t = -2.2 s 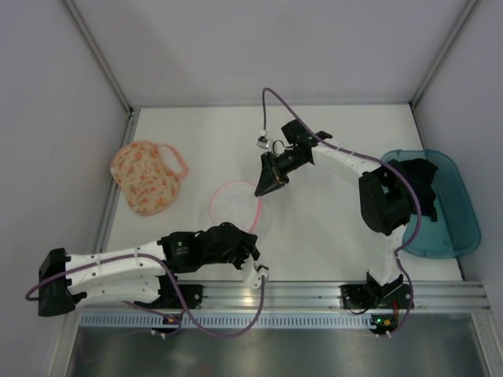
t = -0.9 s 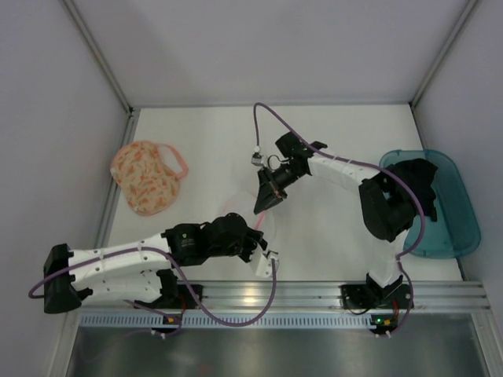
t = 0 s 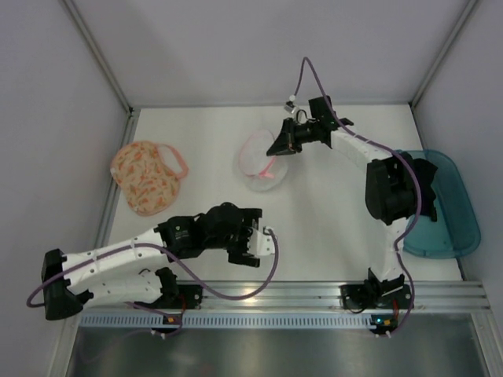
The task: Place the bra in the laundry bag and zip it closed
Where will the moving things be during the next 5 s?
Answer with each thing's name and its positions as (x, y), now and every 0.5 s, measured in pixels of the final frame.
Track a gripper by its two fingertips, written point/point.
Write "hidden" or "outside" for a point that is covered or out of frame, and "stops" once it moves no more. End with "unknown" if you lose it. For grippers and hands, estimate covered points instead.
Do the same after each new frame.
white mesh bag with pink trim: (262, 160) (301, 119) stops
peach floral laundry bag: (148, 177) (148, 177) (148, 177) (148, 177) (168, 174) (210, 177) (236, 188) (238, 190) (244, 192) (252, 195) (258, 197)
robot's left gripper: (256, 220)/(255, 250) (227, 192)/(246, 207) (179, 187)/(202, 184) (147, 190)/(172, 185) (144, 192)/(169, 190) (203, 190)/(224, 200) (244, 194)/(256, 210) (267, 201)/(272, 208) (279, 208)/(279, 208) (239, 165)/(239, 165) (211, 204)/(211, 204)
robot's right gripper: (268, 154)/(268, 154) (304, 120)/(310, 125) (312, 120)/(330, 128) (294, 115)/(315, 115) (298, 122)/(316, 129) (304, 127)/(322, 130) (318, 158)/(335, 163) (330, 156)/(347, 161) (331, 156)/(348, 161) (329, 157)/(345, 160) (300, 180)/(312, 180)

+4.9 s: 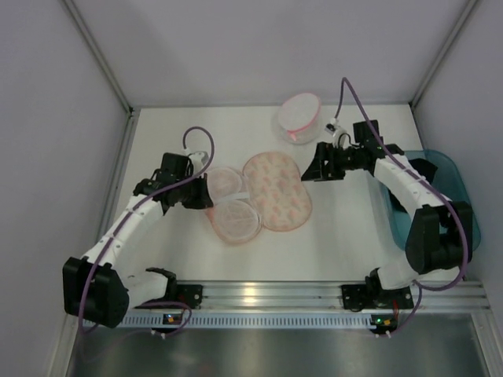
peach floral laundry bag: (259, 197) (251, 195) (248, 195) (249, 194) (258, 199) (263, 202) stops
black bra: (413, 186) (413, 186) (413, 186) (413, 186) (413, 186) (413, 186) (413, 185) (418, 181) (429, 172) (416, 151) (359, 134)
robot's left gripper: (212, 204)/(212, 204) (186, 196)/(201, 195) (189, 164)/(209, 170) (218, 189)/(235, 197) (233, 197)/(248, 208) (230, 182)/(246, 195) (224, 180)/(241, 193) (216, 176)/(234, 189) (203, 168)/(225, 177) (204, 155)/(226, 165) (208, 155)/(229, 170)
robot's right gripper: (302, 179)/(313, 179) (297, 185)/(308, 184) (337, 165)/(351, 162) (386, 166)/(405, 165) (408, 189)/(427, 186) (404, 202)/(421, 196) (411, 203)/(411, 203) (442, 170)/(442, 170) (482, 114)/(482, 114) (474, 66)/(474, 66) (390, 72)/(390, 72)

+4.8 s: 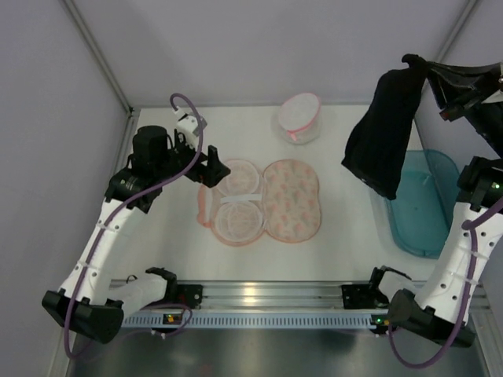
black bra: (384, 132) (329, 159) (290, 202) (272, 204) (269, 204) (243, 155) (232, 106) (232, 128) (232, 150) (237, 167) (239, 181)
robot's left gripper: (208, 157)/(229, 169) (217, 156)/(234, 172) (248, 153)/(253, 171) (262, 168)/(263, 189) (262, 178)/(262, 178) (228, 99)/(228, 99) (227, 73)/(227, 73) (228, 120)/(228, 120) (226, 141)/(226, 141) (232, 169)/(232, 169) (240, 211)/(240, 211)
robot's right gripper: (424, 62)/(424, 62) (352, 101)/(352, 101) (293, 155)/(293, 155) (273, 167)/(273, 167) (267, 164)/(267, 162) (289, 129)/(298, 113) (295, 128)/(305, 113) (295, 133)/(305, 118) (295, 134)/(305, 119) (287, 181)/(292, 179) (280, 207)/(282, 207)

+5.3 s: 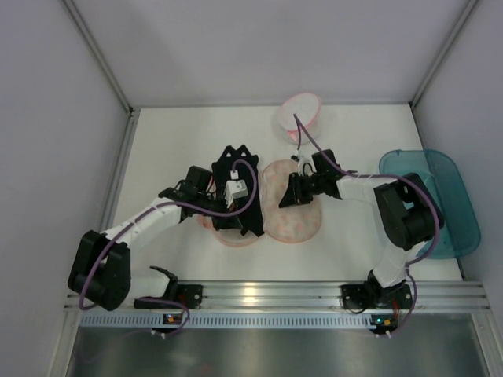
peach floral laundry bag: (263, 202) (263, 202) (262, 203) (261, 206) (267, 204) (273, 201) stops
black bra: (237, 190) (237, 195) (235, 203) (233, 210) (240, 210) (247, 210) stops
robot's left gripper: (242, 227)/(242, 227) (234, 232)/(235, 237) (229, 210)/(232, 224) (210, 157)/(221, 162) (227, 136)/(237, 139) (236, 145)/(247, 148) (228, 147)/(239, 150) (236, 149)/(236, 149) (236, 144)/(236, 144) (226, 144)/(236, 147) (231, 149)/(232, 150)
robot's right gripper: (279, 206)/(281, 206) (278, 204)/(280, 204) (279, 202)/(280, 202) (281, 219)/(282, 219) (286, 219)/(287, 218) (293, 208)/(296, 206) (289, 204)/(295, 200) (291, 184)/(300, 179) (294, 181)/(304, 176) (292, 182)/(306, 175) (294, 183)/(308, 176)

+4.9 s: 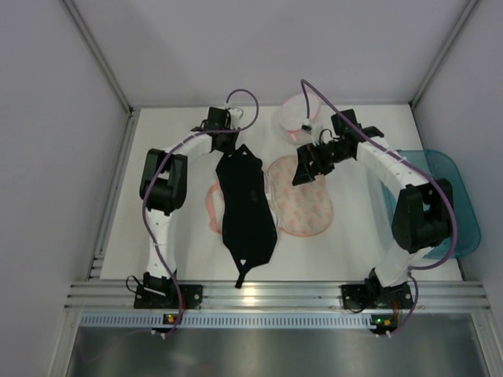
peach floral laundry bag: (273, 201) (273, 201) (273, 201) (274, 202) (274, 203) (277, 207) (280, 211) stops
black bra: (247, 210) (247, 210) (247, 213) (249, 218) (250, 219) (253, 224) (256, 227) stops
robot's left gripper: (229, 149)/(233, 150) (234, 150)/(234, 150) (237, 159)/(237, 159) (242, 187)/(242, 187) (242, 189)/(242, 189) (250, 189)/(250, 189) (254, 197)/(254, 197) (250, 179)/(253, 196) (246, 259)/(236, 275) (252, 275)/(240, 286) (254, 279)/(252, 281)
robot's right gripper: (293, 183)/(307, 176) (295, 182)/(309, 175) (295, 184)/(309, 176) (295, 185)/(309, 177) (295, 187)/(309, 179) (294, 196)/(306, 193) (295, 198)/(301, 197) (293, 198)/(300, 196) (305, 182)/(313, 178) (309, 185)/(318, 181) (310, 186)/(319, 182)

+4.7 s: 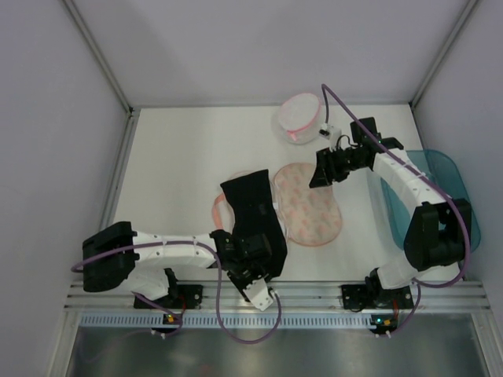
black bra: (256, 228) (256, 228) (256, 221) (256, 212) (255, 210) stops
robot's left gripper: (256, 275)/(246, 283) (254, 280)/(254, 280) (262, 261)/(262, 261) (260, 227)/(260, 227) (253, 220)/(253, 221) (250, 204)/(252, 211) (221, 183)/(230, 189) (203, 186)/(212, 188) (203, 189)/(213, 190) (215, 188)/(224, 194) (246, 205)/(252, 215)
robot's right gripper: (310, 186)/(319, 182) (311, 186)/(319, 182) (311, 187)/(319, 183) (310, 190)/(318, 186) (311, 191)/(318, 188) (311, 193)/(318, 190) (327, 195)/(342, 192) (335, 202)/(343, 200) (336, 201)/(336, 201) (331, 191)/(331, 191) (326, 188)/(326, 188)

